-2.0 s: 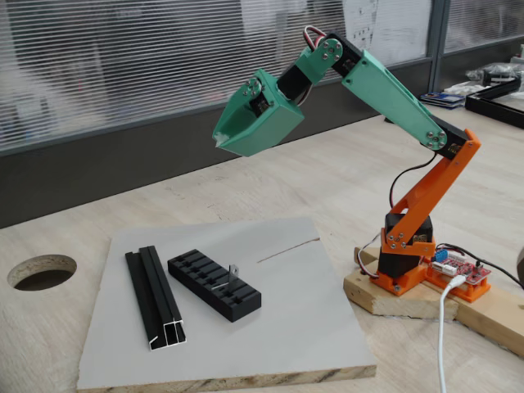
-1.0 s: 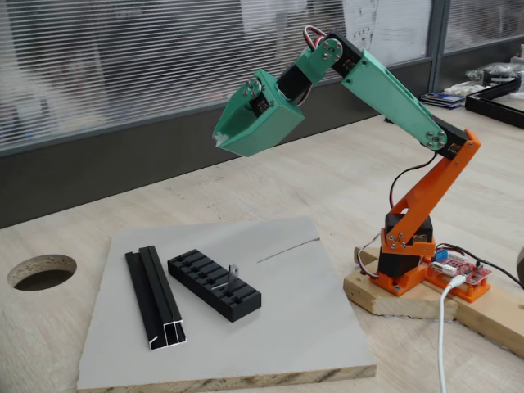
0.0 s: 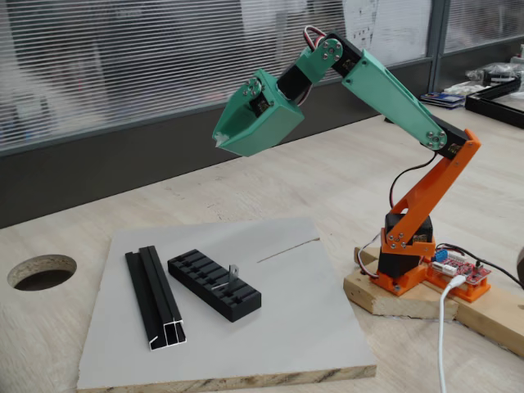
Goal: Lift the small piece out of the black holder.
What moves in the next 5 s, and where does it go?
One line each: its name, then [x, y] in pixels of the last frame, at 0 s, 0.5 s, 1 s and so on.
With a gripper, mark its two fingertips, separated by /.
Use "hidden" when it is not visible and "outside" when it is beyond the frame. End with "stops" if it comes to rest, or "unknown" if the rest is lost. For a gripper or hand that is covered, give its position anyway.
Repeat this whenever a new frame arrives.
gripper: [234, 165]/[231, 161] [234, 165]/[231, 161] [235, 181]/[231, 176] [245, 203]/[241, 199] [252, 223]/[248, 219] [255, 255]/[250, 253] [256, 253]/[250, 250] [257, 251]/[236, 239] [259, 259]/[238, 248] [266, 274]/[242, 264] [270, 276]/[246, 267]

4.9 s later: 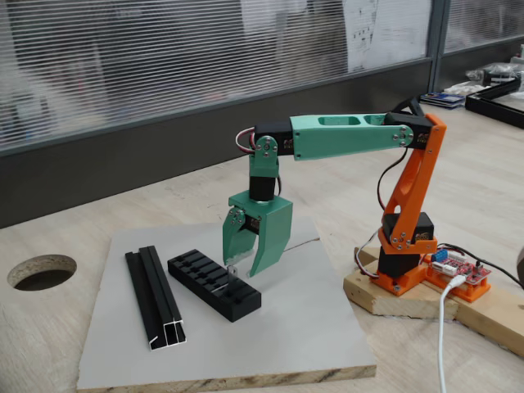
gripper: [274, 280]/[250, 272] [261, 267]/[239, 257] [265, 276]/[243, 267] [266, 277]/[243, 268] [266, 277]/[243, 268] [269, 284]/[247, 276] [268, 285]/[248, 275] [250, 287]/[228, 277] [257, 291]/[234, 281] [258, 286]/[236, 276] [258, 283]/[237, 274]

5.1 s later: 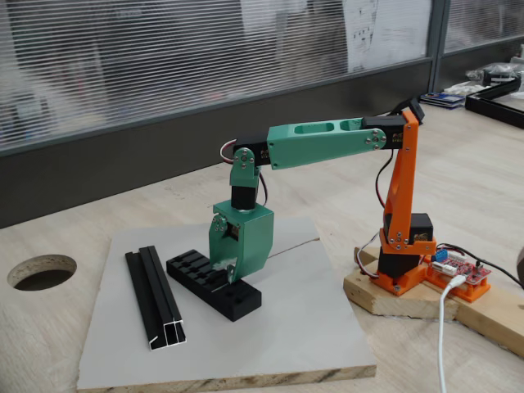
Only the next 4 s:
small metal angle bracket: [225, 278] [226, 281] [205, 244] [207, 186] [222, 149] [228, 140] stops
gripper: [258, 283]/[237, 274] [258, 281]/[258, 281] [233, 250]/[233, 250] [230, 200]/[230, 200] [239, 167]/[239, 167] [243, 158]/[243, 158] stops

